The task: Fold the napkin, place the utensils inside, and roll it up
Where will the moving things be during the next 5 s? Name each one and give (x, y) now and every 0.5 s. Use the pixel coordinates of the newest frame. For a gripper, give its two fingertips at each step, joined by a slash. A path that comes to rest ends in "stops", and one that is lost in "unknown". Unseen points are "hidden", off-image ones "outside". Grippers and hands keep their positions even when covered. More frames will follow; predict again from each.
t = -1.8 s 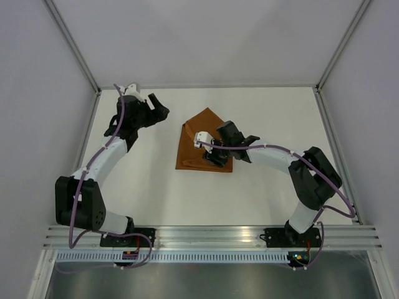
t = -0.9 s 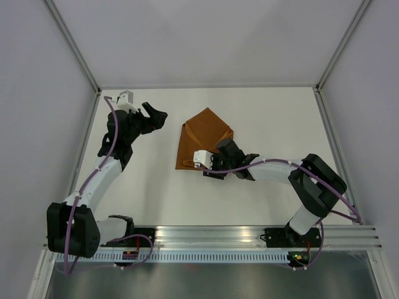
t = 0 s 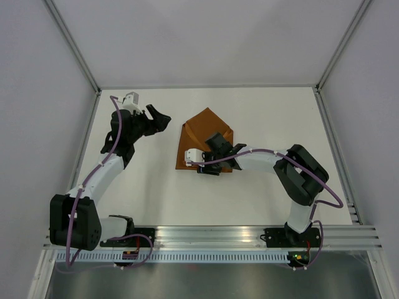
robot's left gripper: (156, 121)/(169, 118) (158, 122)/(170, 118) (158, 122)/(171, 119) (158, 122)/(171, 119) (159, 122)/(172, 119) (160, 122)/(173, 120) (160, 123)/(173, 120) (160, 124)/(174, 121) (162, 124)/(175, 122) (162, 130)/(176, 128) (167, 144)/(181, 144)
robot's right gripper: (207, 172)/(206, 163) (207, 173)/(207, 164) (207, 176)/(207, 163) (204, 162)/(207, 148) (200, 144)/(209, 131) (203, 164)/(208, 152) (205, 172)/(208, 161) (206, 173)/(209, 163) (207, 170)/(207, 165) (209, 168)/(210, 166) (215, 167)/(215, 166)

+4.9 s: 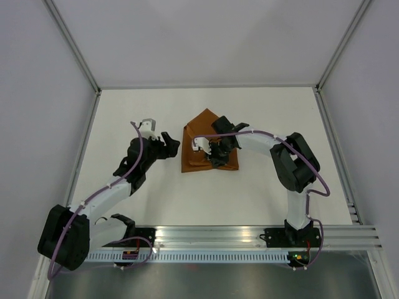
brown cloth napkin: (209, 144) (213, 147) (218, 150) (222, 154) (224, 156) (227, 158) (226, 156) (224, 154) stops
robot's left gripper: (165, 142)/(178, 142) (178, 146)/(193, 154) (202, 155)/(212, 171) (214, 165)/(219, 183) (219, 170)/(222, 187) (223, 177)/(224, 182) (227, 180)/(227, 180) stops
robot's right gripper: (215, 167)/(215, 166) (219, 170)/(219, 169) (222, 175)/(222, 174) (225, 180)/(225, 179) (227, 181)/(227, 181) (228, 183)/(228, 183) (230, 180)/(231, 177) (238, 153)/(241, 148) (251, 158)/(254, 150) (237, 182)/(236, 169) (232, 181)/(230, 170)

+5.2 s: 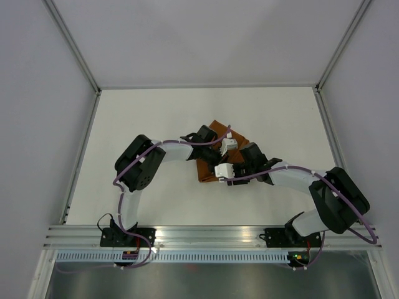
brown cloth napkin: (224, 154) (223, 154) (221, 155) (223, 157) (226, 158) (227, 160) stops
robot's left gripper: (228, 178)/(228, 178) (227, 176)/(228, 179) (214, 166)/(218, 169) (199, 146)/(204, 149) (215, 156)/(222, 165) (223, 171)/(228, 184) (227, 176)/(230, 190) (229, 174)/(231, 187) (232, 180)/(233, 187) (224, 176)/(227, 187) (229, 181)/(231, 192)
robot's right gripper: (232, 180)/(231, 172) (231, 177)/(231, 176) (229, 176)/(229, 176) (231, 177)/(231, 177) (234, 182)/(234, 182) stops

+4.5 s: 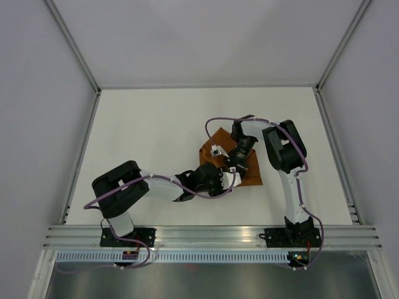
robot's left gripper: (223, 177)/(226, 187) (231, 180)/(233, 191) (232, 180)/(234, 189) (233, 184)/(233, 186) (233, 184)/(234, 185) (234, 185)/(234, 186) (235, 185)/(235, 185) (235, 185)/(235, 186) (235, 186)/(236, 186) (236, 187)/(236, 187) (231, 182)/(233, 184)
robot's right gripper: (235, 185)/(235, 185) (235, 185)/(235, 185) (235, 185)/(235, 185) (235, 185)/(235, 185) (236, 184)/(235, 182) (239, 157)/(240, 153) (249, 167)/(251, 160) (242, 190)/(242, 179) (237, 189)/(236, 180) (237, 187)/(237, 182) (234, 184)/(234, 184)

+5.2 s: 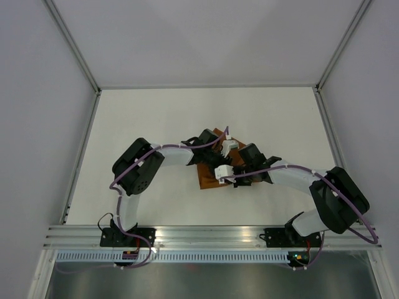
brown cloth napkin: (226, 161) (223, 163) (225, 167) (230, 171) stops
robot's left gripper: (229, 179)/(231, 182) (218, 156)/(222, 159) (189, 144)/(195, 146) (212, 163)/(219, 173) (226, 189)/(228, 200) (231, 188)/(233, 198) (234, 193)/(235, 195) stops
robot's right gripper: (233, 182)/(233, 182) (231, 183)/(231, 183) (232, 190)/(232, 190) (234, 194)/(234, 194) (235, 195)/(235, 195) (235, 195)/(235, 195) (236, 195)/(236, 194) (237, 174)/(238, 170) (251, 162)/(253, 156) (253, 181)/(254, 171) (242, 198)/(241, 186)

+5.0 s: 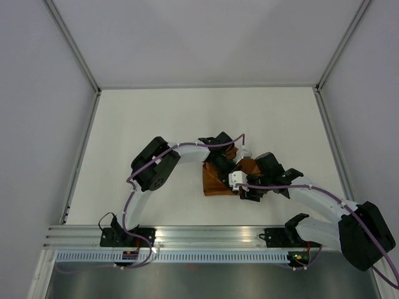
robot's left gripper: (236, 193)/(237, 193) (236, 193)/(237, 193) (235, 191)/(236, 192) (226, 168)/(229, 170) (206, 147)/(212, 150) (220, 168)/(226, 178) (227, 186)/(230, 198) (231, 186)/(232, 197) (235, 193)/(235, 193) (237, 190)/(237, 190) (236, 188)/(236, 188)
robot's right gripper: (242, 198)/(240, 186) (238, 195)/(238, 189) (237, 192)/(237, 190) (236, 191)/(236, 189) (236, 189)/(236, 188) (236, 190)/(235, 189) (236, 192)/(236, 191) (237, 193)/(236, 192) (238, 193)/(238, 192) (241, 183)/(241, 176) (249, 165)/(250, 157)

